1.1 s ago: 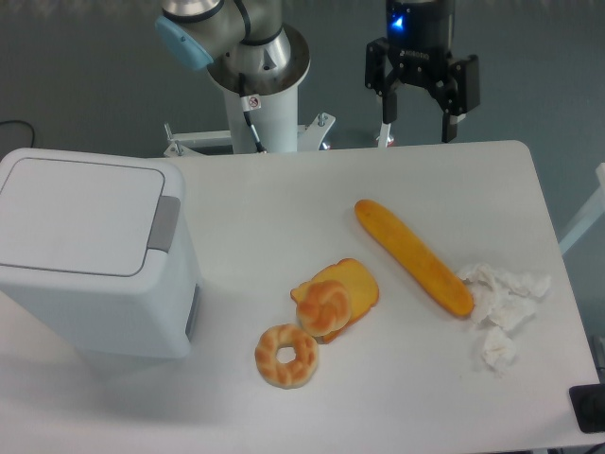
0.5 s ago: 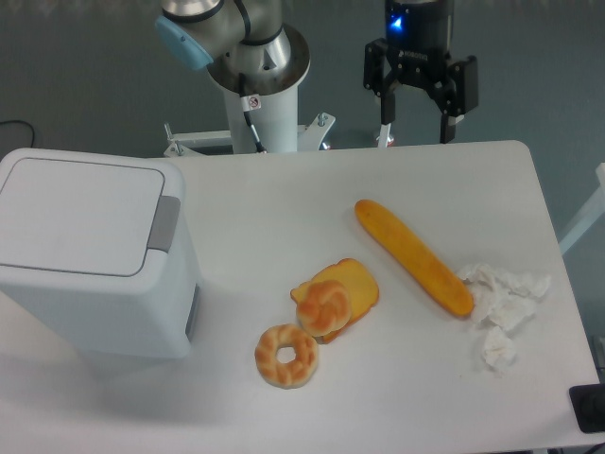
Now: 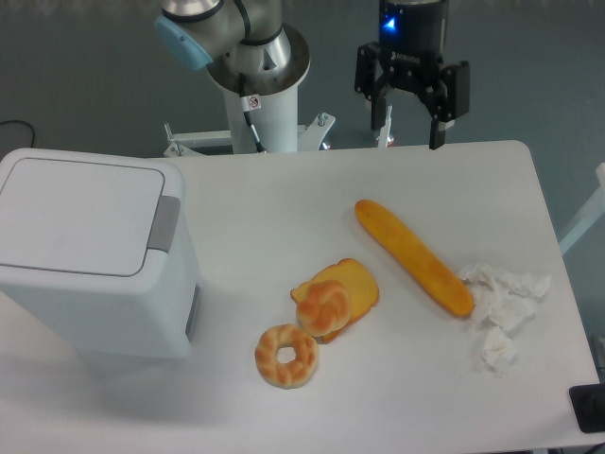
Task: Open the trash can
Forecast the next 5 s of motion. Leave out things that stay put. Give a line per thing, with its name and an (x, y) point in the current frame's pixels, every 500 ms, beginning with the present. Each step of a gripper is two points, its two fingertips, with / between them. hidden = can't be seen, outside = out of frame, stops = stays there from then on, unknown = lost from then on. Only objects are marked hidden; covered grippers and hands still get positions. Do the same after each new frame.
gripper: (435, 147)/(380, 128) (431, 147)/(376, 128) (430, 148)/(376, 129) (413, 148)/(357, 130) (398, 153)/(336, 138) (359, 162)/(291, 150) (322, 183)/(251, 172) (283, 202)/(212, 191) (255, 220)/(187, 206) (251, 231)/(183, 217) (245, 236)/(178, 222)

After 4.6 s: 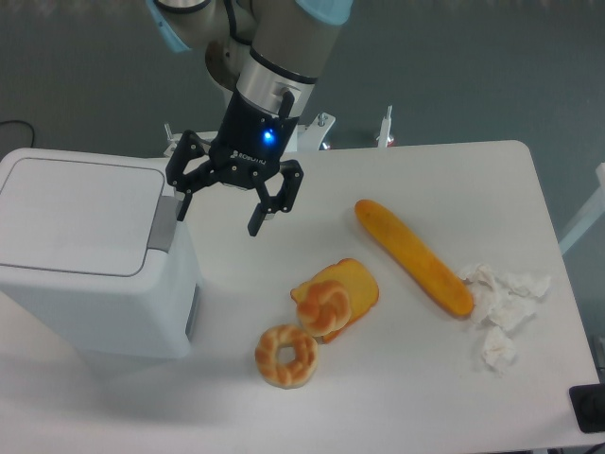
white trash can lid: (78, 217) (78, 217) (78, 217) (78, 217) (78, 217) (78, 217) (31, 183) (12, 183) (11, 189) stops
gripper: (248, 232)/(181, 217) (242, 239)/(176, 225) (237, 241)/(172, 227) (236, 241)/(172, 227) (235, 242)/(171, 227) (233, 242)/(170, 228) (234, 243)/(170, 229) (233, 244)/(170, 230) (234, 244)/(170, 230) (255, 246)/(185, 229) (314, 246)/(245, 224)

